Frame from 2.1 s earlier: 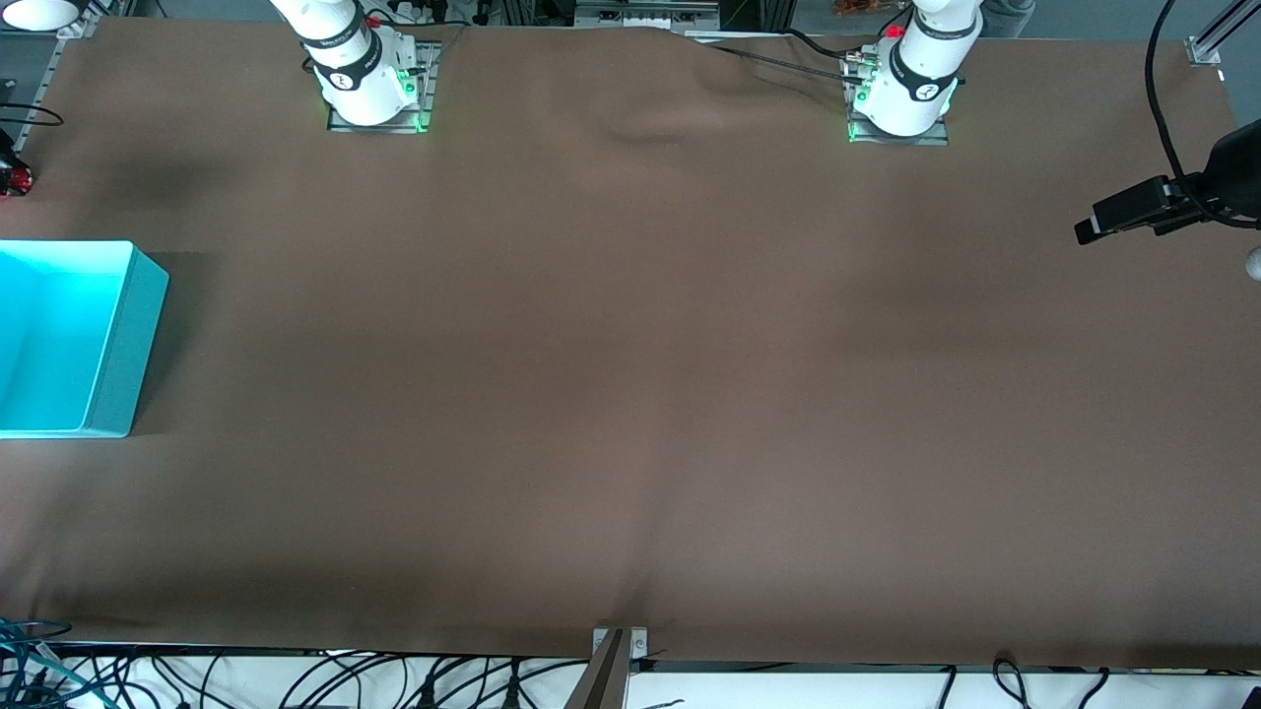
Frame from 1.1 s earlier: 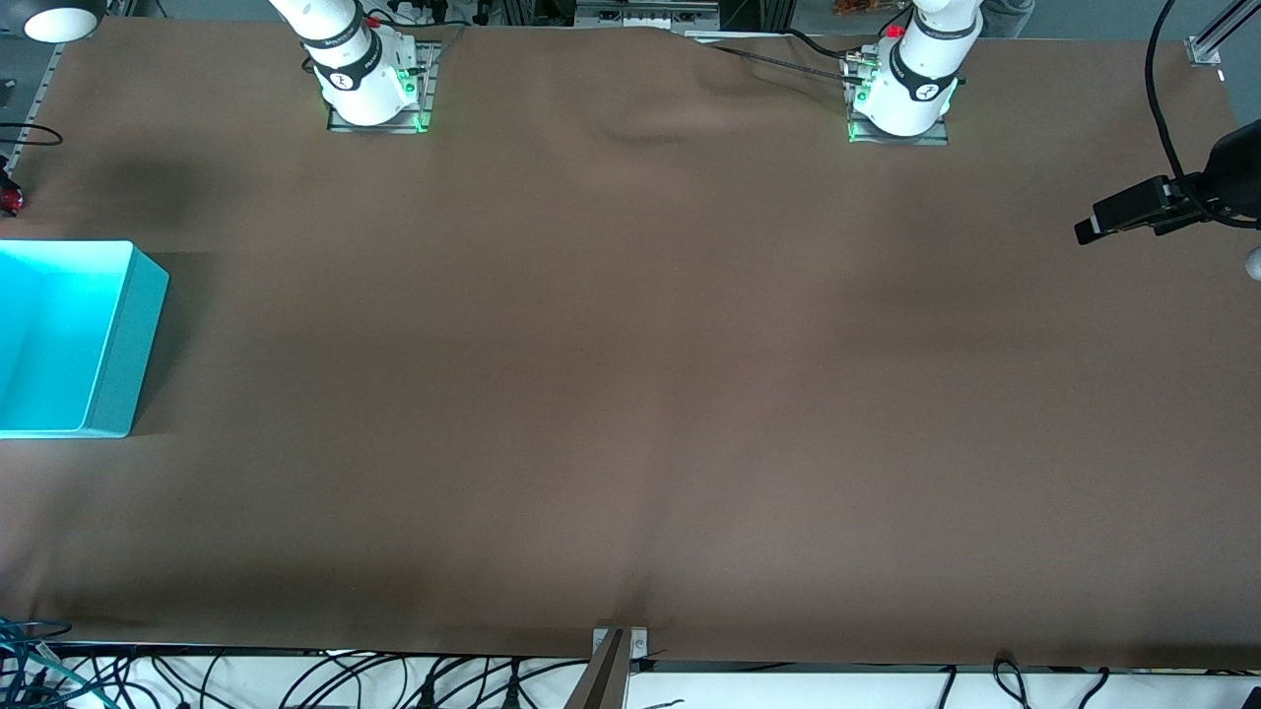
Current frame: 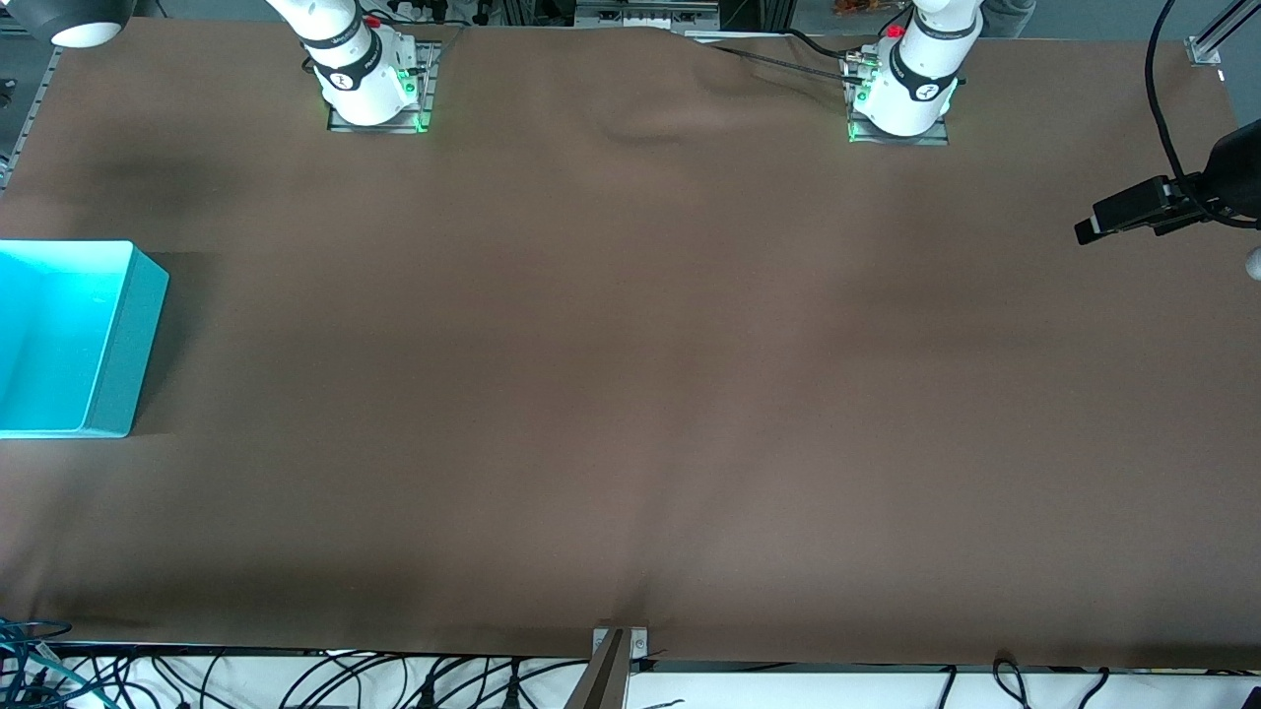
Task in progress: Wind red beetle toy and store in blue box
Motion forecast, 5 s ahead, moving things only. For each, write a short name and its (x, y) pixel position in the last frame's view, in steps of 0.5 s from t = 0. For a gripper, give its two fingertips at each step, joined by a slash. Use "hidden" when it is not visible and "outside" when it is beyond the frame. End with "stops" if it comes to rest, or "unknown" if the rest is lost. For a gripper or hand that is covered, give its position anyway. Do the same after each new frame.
right gripper: (1076, 226)/(1082, 242) (1076, 226)/(1082, 242) (1080, 226)/(1086, 242) (1084, 226)/(1090, 244) (1093, 229)/(1099, 246) (1102, 231)/(1108, 247) stops

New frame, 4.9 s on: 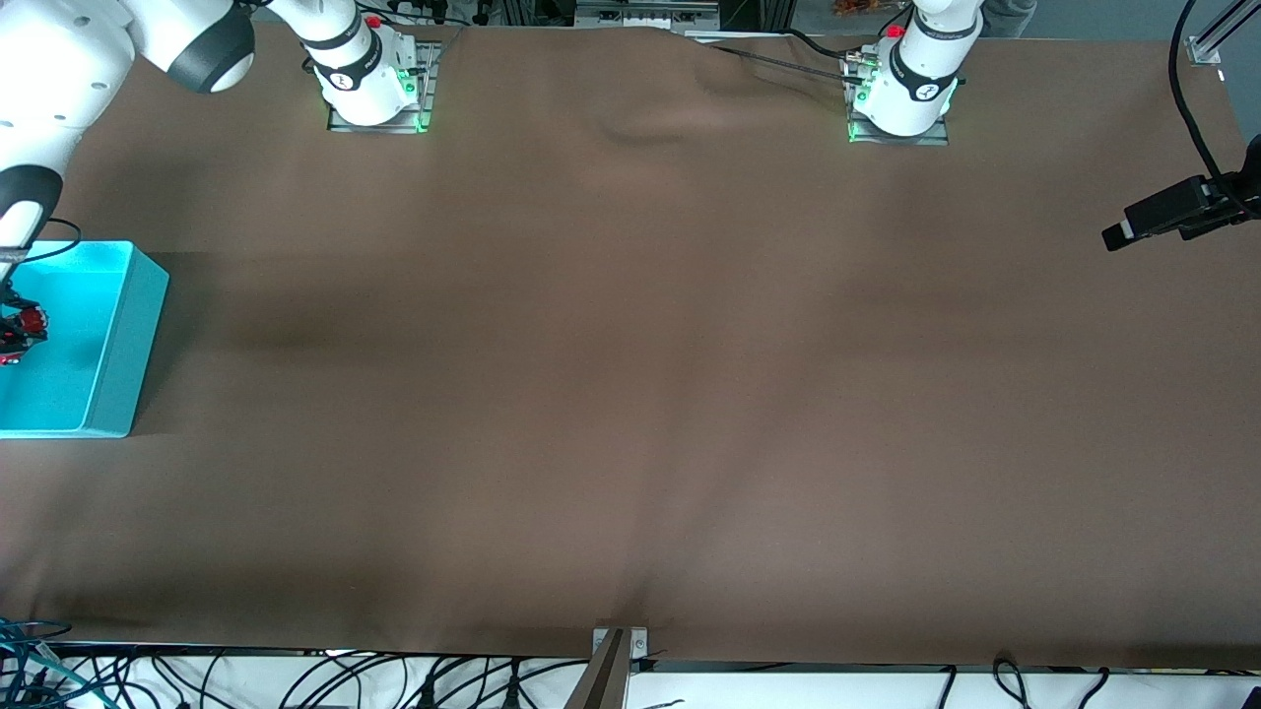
red beetle toy car: (18, 335) (24, 327) (34, 331) (65, 337) stops
right gripper: (1103, 232)/(1109, 250) (1103, 232)/(1109, 250) (1103, 232)/(1109, 250) (1102, 234)/(1108, 252) (1099, 252)/(1105, 269) (1103, 293)/(1109, 311) (1099, 313)/(1105, 329) (1056, 327)/(1062, 343) (988, 305)/(990, 329) (950, 284)/(954, 311) (940, 269)/(944, 300)

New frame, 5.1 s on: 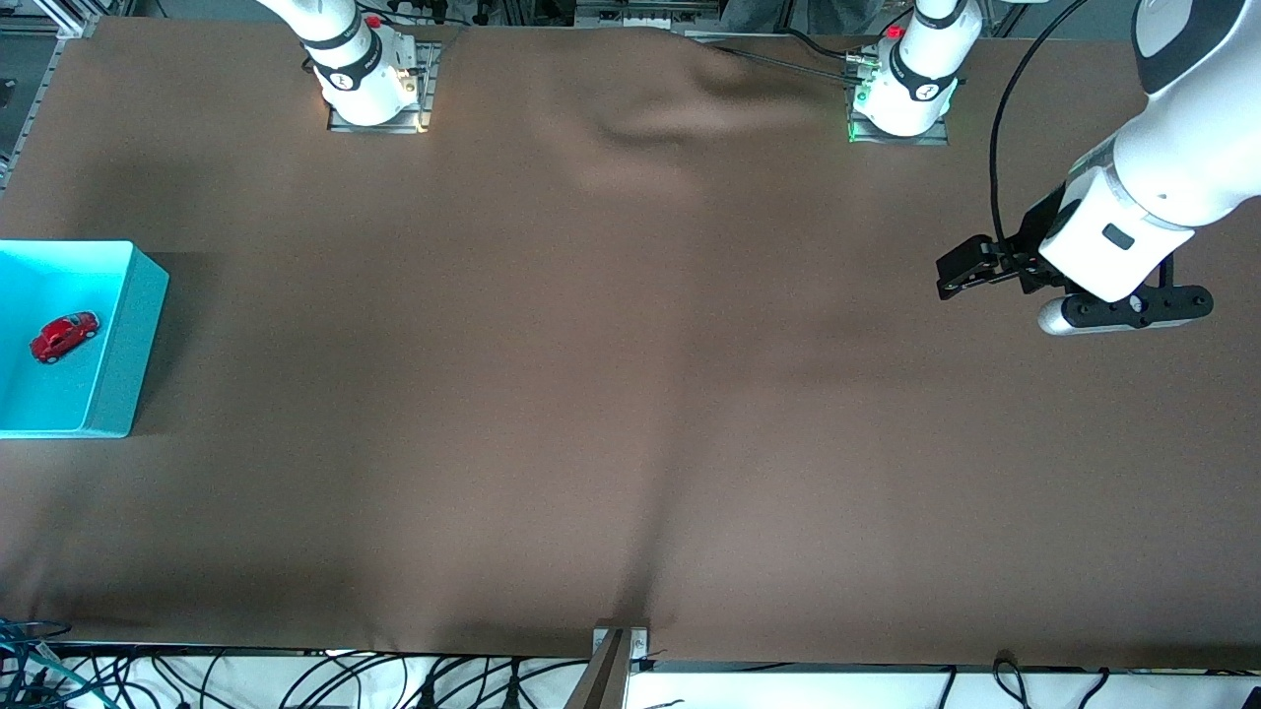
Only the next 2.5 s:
left gripper: outside outside outside (45, 187)/(47, 173) (159, 264)/(161, 250) (169, 270)/(171, 256)
right gripper: (938, 266)/(942, 297) (928, 264)/(932, 297) (948, 258)/(952, 288) (1028, 262)/(1032, 284) (1028, 266)/(1032, 288) (1015, 276)/(1019, 295)

